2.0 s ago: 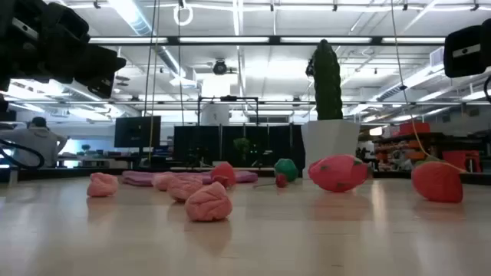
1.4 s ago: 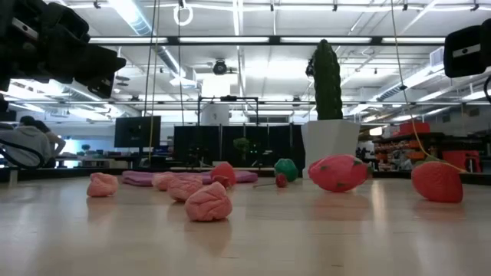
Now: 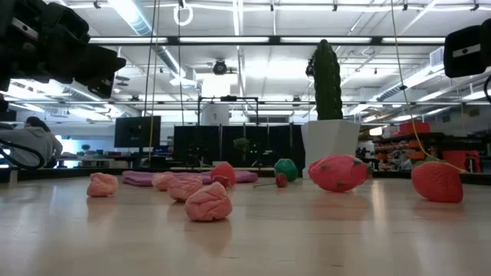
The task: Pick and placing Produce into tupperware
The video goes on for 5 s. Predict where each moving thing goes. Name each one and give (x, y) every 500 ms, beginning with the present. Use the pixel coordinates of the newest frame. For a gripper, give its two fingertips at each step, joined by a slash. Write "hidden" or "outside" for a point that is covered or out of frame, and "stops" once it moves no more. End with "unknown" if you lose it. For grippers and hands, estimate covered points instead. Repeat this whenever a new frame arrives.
pink crumpled toy food: (102, 185) (102, 185) (102, 185) (102, 185) (102, 185) (103, 185) (104, 185) (104, 185) (104, 185) (143, 137) (229, 5)
robot's left gripper: (124, 64)/(116, 57) (125, 57)/(116, 52) (124, 58)/(117, 50) (120, 44)/(114, 36) (105, 97)/(98, 88) (87, 154)/(74, 149) (84, 193)/(68, 192) (104, 189)/(72, 190) (110, 192)/(85, 193) (119, 186)/(116, 186) (287, 3)/(286, 2)
robot's right gripper: outside outside/(489, 23) outside/(464, 23) (426, 21)/(413, 31) outside outside outside outside outside outside outside/(318, 1)

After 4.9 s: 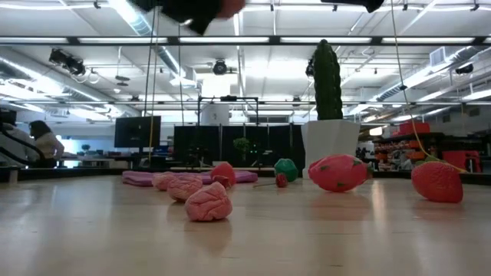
pink dragon fruit: (339, 173) (339, 173) (339, 173) (339, 173) (339, 173) (339, 173) (339, 173) (339, 173) (342, 173) (340, 156) (387, 59)
blue plastic container: hidden hidden (485, 153) (478, 158) (474, 162) stops
robot's left gripper: (242, 9)/(241, 8) outside outside outside (456, 29)/(469, 28) (236, 35)/(234, 35) outside outside outside stops
robot's right gripper: outside/(318, 0) outside/(318, 1) (320, 0)/(320, 7) (320, 1)/(321, 8) (322, 7)/(323, 15) (337, 32)/(338, 39) (351, 81)/(344, 92) (339, 141)/(332, 145) (332, 175)/(327, 172) (331, 174)/(329, 173) (354, 43)/(346, 72)

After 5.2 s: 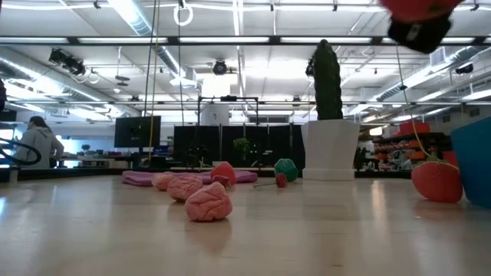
pink dragon fruit: (420, 3) (482, 6) hidden hidden hidden hidden hidden hidden hidden hidden hidden
robot's right gripper: outside/(397, 14) outside outside outside outside/(410, 29) (412, 93)/(385, 106) (422, 115)/(396, 133) (442, 131)/(415, 156) (426, 135)/(407, 162) (437, 151)/(420, 175) (437, 160)/(426, 175)

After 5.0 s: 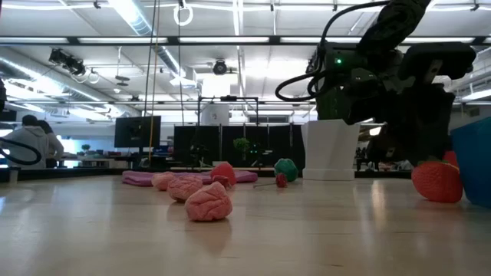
red strawberry: (437, 181) (434, 129) (431, 77) hidden hidden hidden hidden hidden hidden hidden hidden
robot's left gripper: outside outside outside outside outside outside outside (164, 52)/(157, 51) (163, 68)/(154, 69) (161, 72)/(154, 73) (162, 72)/(156, 73)
robot's right gripper: (437, 160)/(426, 175) (432, 166)/(431, 167) (404, 49)/(404, 49) outside outside outside (379, 49)/(376, 60) (297, 92)/(301, 95) (274, 149)/(294, 150) (274, 156)/(295, 156) (274, 166)/(295, 165)

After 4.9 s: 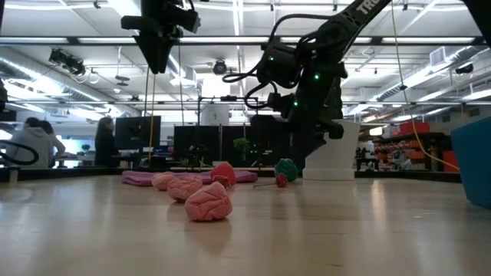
green toy vegetable: (285, 170) (285, 170) (285, 170) (271, 144) (332, 69) hidden hidden hidden hidden hidden hidden
robot's left gripper: (162, 72)/(155, 73) (163, 72)/(157, 73) (163, 72)/(157, 73) (164, 72)/(157, 73) (164, 72)/(158, 73) (171, 71)/(166, 73) (173, 71)/(169, 73) (174, 71)/(170, 73) (175, 71)/(171, 73) (175, 71)/(172, 73) (186, 70)/(184, 68)
robot's right gripper: (275, 166)/(296, 165) (274, 172)/(296, 171) (276, 180)/(293, 179) (269, 159)/(280, 160) (329, 78)/(341, 88) outside outside outside outside outside (404, 46)/(406, 67)

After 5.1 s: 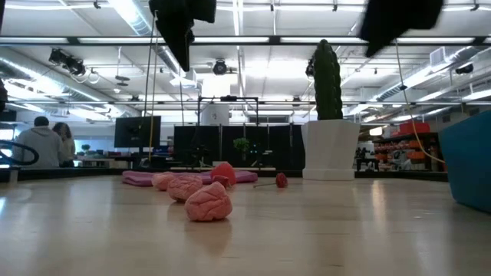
red toy radish: (222, 174) (222, 174) (222, 174) (222, 174) (222, 174) (222, 174) (223, 174) (234, 161) (295, 37) hidden hidden
robot's left gripper: (187, 70)/(184, 66) (206, 105)/(198, 105) (206, 135)/(197, 138) (209, 148)/(201, 153) (207, 157)/(199, 163) (207, 166)/(199, 172) (206, 171)/(200, 176) (217, 159)/(217, 159) (276, 34)/(276, 34) outside outside
robot's right gripper: (361, 40)/(366, 58) (304, 55)/(315, 61) (300, 55)/(312, 60) (300, 55)/(312, 59) (299, 54)/(312, 59) (298, 54)/(311, 58) (298, 53)/(310, 58) (299, 54)/(311, 57) (337, 40)/(347, 41) (347, 25)/(358, 29) (344, 31)/(355, 34)

